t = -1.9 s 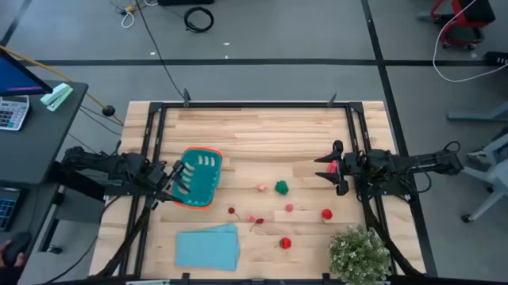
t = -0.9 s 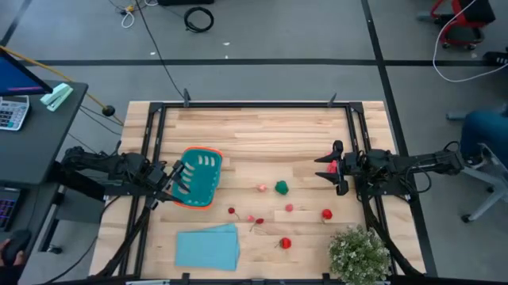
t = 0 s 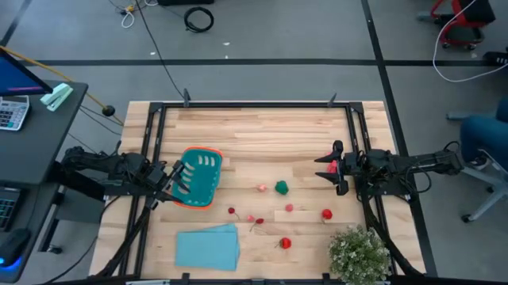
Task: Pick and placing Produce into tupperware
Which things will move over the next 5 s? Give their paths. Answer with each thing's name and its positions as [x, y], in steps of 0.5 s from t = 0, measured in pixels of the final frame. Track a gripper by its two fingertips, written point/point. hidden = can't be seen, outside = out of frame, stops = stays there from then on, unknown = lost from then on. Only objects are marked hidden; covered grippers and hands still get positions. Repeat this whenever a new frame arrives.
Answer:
robot's left gripper: [189, 192]/[183, 202] [189, 192]/[183, 202] [189, 192]/[183, 202] [189, 192]/[183, 202] [183, 188]/[175, 197] [186, 180]/[180, 189] [190, 155]/[190, 165] stops
robot's right gripper: [315, 173]/[314, 161] [315, 173]/[314, 161] [315, 173]/[314, 161] [315, 173]/[314, 161] [317, 170]/[315, 159] [320, 156]/[321, 145] [311, 180]/[309, 167] [336, 180]/[333, 166] [341, 176]/[335, 162] [336, 176]/[329, 164] [337, 176]/[330, 164]

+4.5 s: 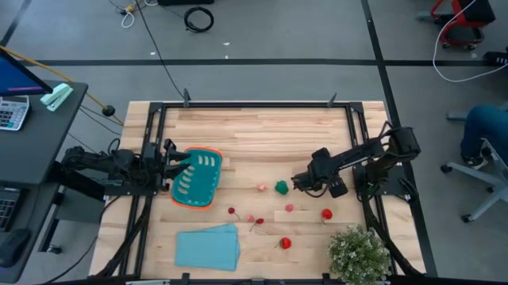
large pinkish-red toy fruit: hidden [336, 169] [335, 167] [314, 164] [262, 161] [210, 164] [201, 179] [201, 180] [205, 180] [209, 177] hidden
robot's left gripper: [191, 156]/[190, 164] [191, 156]/[190, 164] [191, 156]/[190, 164] [191, 156]/[189, 164] [187, 152]/[186, 161] [180, 146]/[179, 155] [173, 139]/[173, 149] [175, 141]/[174, 150] [182, 132]/[183, 142] [234, 154]/[235, 164] [261, 177]/[258, 186]
robot's right gripper: [336, 176]/[329, 164] [337, 176]/[330, 164] [338, 173]/[332, 163] [319, 175]/[319, 164] [252, 155]/[254, 143] [206, 171]/[207, 159] [196, 185]/[196, 172] [211, 172]/[211, 156] [277, 149]/[282, 134] [307, 156]/[316, 147] [297, 168]/[305, 159]

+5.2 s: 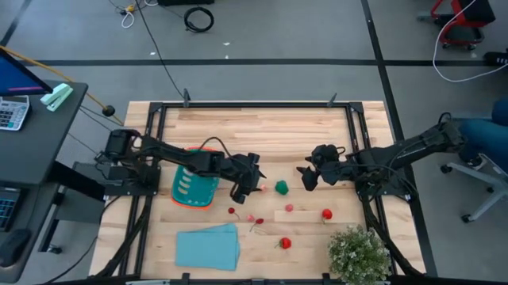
green toy vegetable: [282, 188] [282, 188] [282, 188] [280, 188] [277, 189] [274, 191] [273, 193] [274, 194] [277, 194] stops
robot's left gripper: [265, 178]/[261, 190] [270, 177]/[266, 191] [271, 174]/[268, 188] [270, 175]/[268, 188] [269, 178]/[267, 191] [270, 182]/[268, 195] [271, 186]/[268, 200] [271, 187]/[270, 201] [280, 186]/[280, 200] stops
robot's right gripper: [296, 168]/[305, 159] [293, 183]/[301, 175] [296, 185]/[297, 183] [288, 186]/[288, 186] [287, 184]/[287, 184] [275, 182]/[275, 182] [274, 185]/[274, 184] [279, 181]/[279, 181] [290, 184]/[290, 184] [285, 188]/[285, 188] [282, 192]/[282, 192]

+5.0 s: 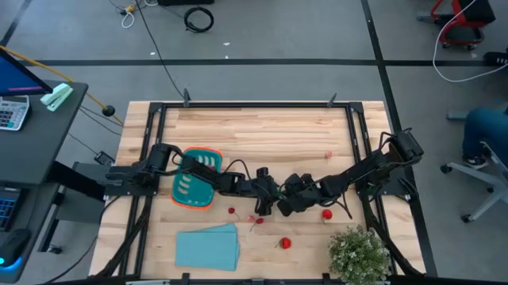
green toy vegetable: [279, 192] hidden hidden hidden hidden [203, 190] [203, 195] stops
robot's left gripper: [279, 187]/[280, 199] [279, 188]/[280, 198] [280, 179]/[281, 189] [228, 148]/[230, 158] [202, 167]/[207, 175] [207, 166]/[212, 177] [226, 150]/[229, 163] [237, 158]/[239, 170] [255, 169]/[258, 181] [260, 169]/[263, 179] [259, 171]/[262, 181]
robot's right gripper: [282, 192]/[282, 192] [283, 191]/[284, 191] [284, 190]/[285, 190] [286, 194]/[286, 194] [286, 196]/[286, 196] [285, 196]/[285, 195] [279, 189]/[281, 185] [291, 180]/[296, 171] [317, 161]/[326, 154] [325, 157]/[335, 153] [324, 156]/[333, 152]

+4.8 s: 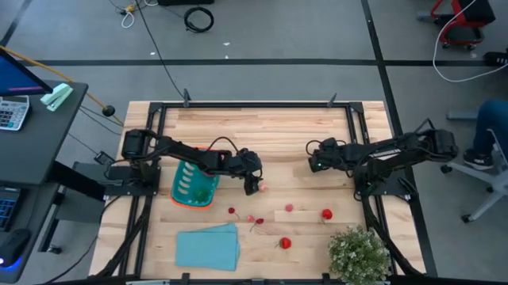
small pink toy fruit: hidden hidden hidden hidden hidden hidden [242, 164] [212, 177] [202, 180] [202, 180] hidden
robot's left gripper: [259, 169]/[262, 180] [259, 172]/[262, 181] [259, 182]/[262, 190] [258, 181]/[261, 192] [259, 181]/[262, 191] [248, 179]/[251, 189] [233, 158]/[233, 170] [220, 145]/[221, 156] [220, 146]/[220, 157] [228, 153]/[228, 164] [257, 181]/[258, 191]
robot's right gripper: [321, 156]/[331, 152] [324, 155]/[330, 153] [322, 154]/[324, 153] [302, 153]/[305, 151] [292, 153]/[294, 151] [287, 155]/[288, 153] [249, 165]/[250, 163] [206, 178]/[206, 175] [210, 179]/[212, 170] [272, 176]/[275, 165] [309, 175]/[316, 168]

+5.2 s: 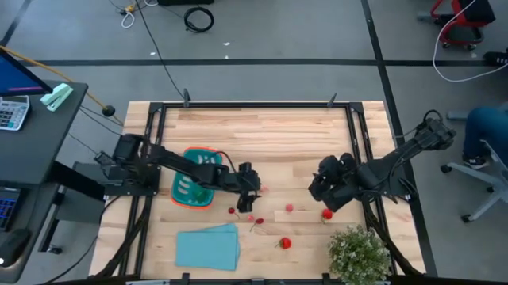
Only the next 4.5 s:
small pink toy fruit: [263, 188] [264, 189] hidden hidden hidden [209, 184] hidden hidden hidden hidden
teal basket with orange rim: [197, 177] [197, 177] [197, 177] [197, 177] [197, 177] [197, 177] [197, 177] [197, 175] [192, 170] [190, 169]
robot's left gripper: [260, 184]/[261, 196] [261, 181]/[261, 193] [260, 183]/[261, 190] [255, 172]/[255, 173] [194, 169]/[195, 171] [199, 173]/[203, 180] [229, 178]/[230, 187] [233, 196]/[233, 206] [237, 205]/[236, 216] [232, 207]/[231, 219]

